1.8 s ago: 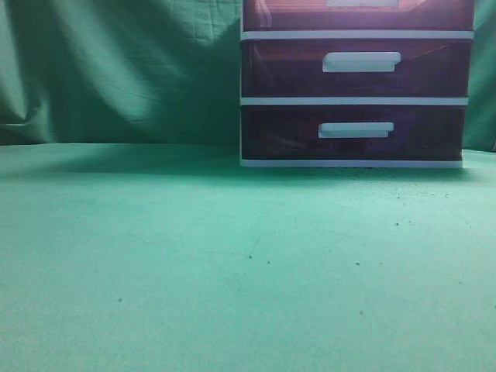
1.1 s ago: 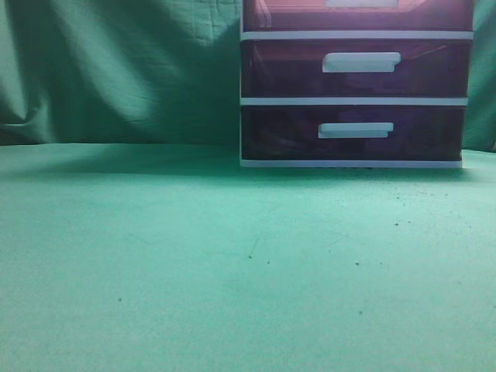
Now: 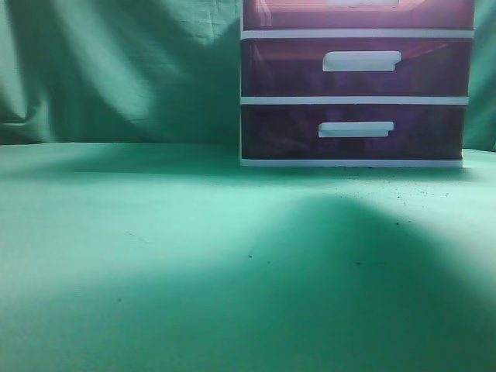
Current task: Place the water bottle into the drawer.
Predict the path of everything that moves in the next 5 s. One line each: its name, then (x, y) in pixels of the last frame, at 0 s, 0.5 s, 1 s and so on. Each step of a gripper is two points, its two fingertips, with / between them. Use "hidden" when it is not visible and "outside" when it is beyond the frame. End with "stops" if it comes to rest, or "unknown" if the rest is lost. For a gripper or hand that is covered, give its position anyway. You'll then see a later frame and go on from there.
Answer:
translucent purple drawer with white handle: (357, 14) (357, 14) (359, 14) (366, 13) (372, 12) stops
black gripper: outside (373, 14)/(417, 18) (363, 9)/(403, 22) outside outside outside outside outside outside outside outside

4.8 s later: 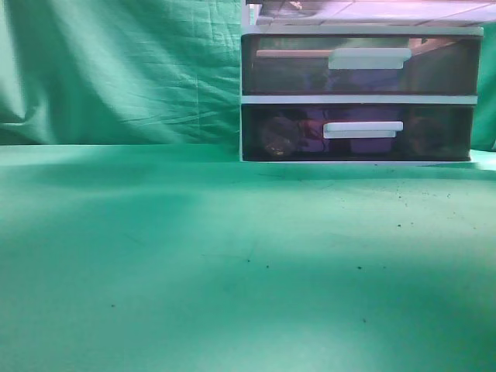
translucent purple drawer with white handle: (375, 12) (375, 12) (375, 12) (368, 12) (361, 12) (355, 12) stops
clear water bottle: hidden (387, 5) (391, 3) (351, 5) hidden hidden hidden hidden hidden hidden hidden

